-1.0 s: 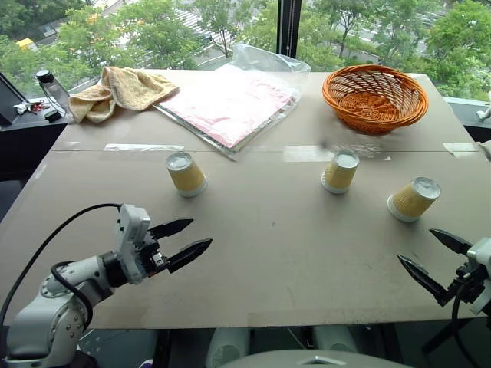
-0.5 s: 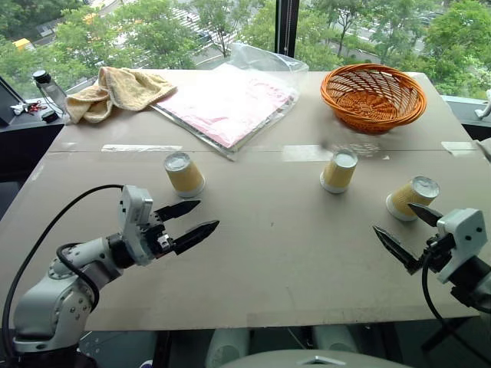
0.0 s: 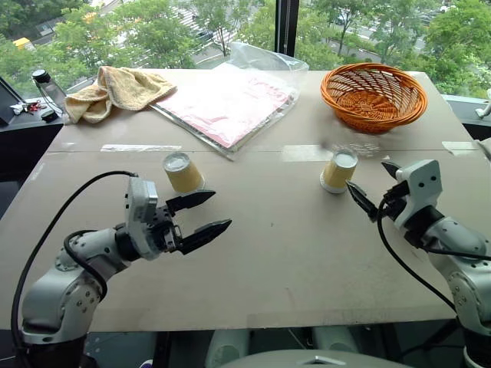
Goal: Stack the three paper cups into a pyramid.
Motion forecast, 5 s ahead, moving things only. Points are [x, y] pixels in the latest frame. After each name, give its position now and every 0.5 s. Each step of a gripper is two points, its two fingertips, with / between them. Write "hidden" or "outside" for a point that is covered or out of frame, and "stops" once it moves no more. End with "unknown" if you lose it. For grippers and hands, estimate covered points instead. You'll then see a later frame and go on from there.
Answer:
yellow paper cup: [339, 172] [333, 174] [324, 178] [302, 196] [303, 199] stops
yellow paper cup: [184, 175] [184, 175] [184, 175] [184, 175] [184, 175] [184, 175] [200, 170] [254, 195] [268, 199] stops
left gripper: [216, 192]/[232, 220] [208, 207]/[223, 237] [201, 213]/[216, 244] [192, 214]/[207, 242] [181, 206]/[199, 229] [163, 165]/[191, 174] [185, 159]/[204, 166] [241, 181]/[254, 195] [261, 182]/[271, 200] [261, 183]/[272, 204] [251, 192]/[256, 225]
right gripper: [346, 181]/[381, 162] [332, 178]/[362, 162] [319, 177]/[343, 161] [292, 195]/[311, 174] [295, 206]/[320, 174] [319, 222]/[341, 177] [327, 228]/[354, 186] [338, 242]/[367, 202] [358, 268]/[393, 232] [371, 254]/[410, 223] [406, 200]/[450, 190]

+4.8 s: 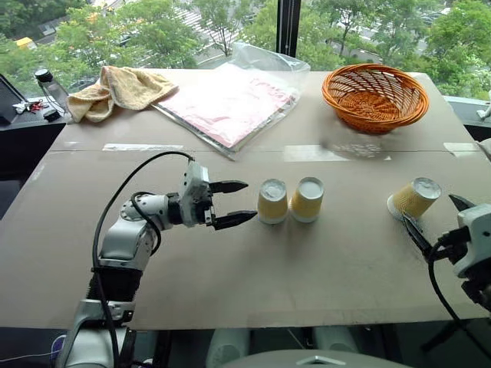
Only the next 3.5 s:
yellow paper cup: [413, 199] [413, 199] [411, 199] [409, 195] [346, 174] [298, 169] [293, 175] [294, 176]
left gripper: [249, 185]/[258, 212] [254, 202]/[253, 244] [255, 202]/[256, 242] [254, 196]/[259, 235] [224, 199]/[231, 232] [204, 211]/[210, 240] [202, 209]/[208, 239] [189, 201]/[198, 226]
right gripper: [402, 212]/[449, 195] [412, 182]/[453, 182] [402, 184]/[436, 184] [399, 182]/[430, 180] [335, 169]/[363, 153] [285, 168]/[308, 142] [281, 175]/[302, 144] [326, 197]/[349, 162]

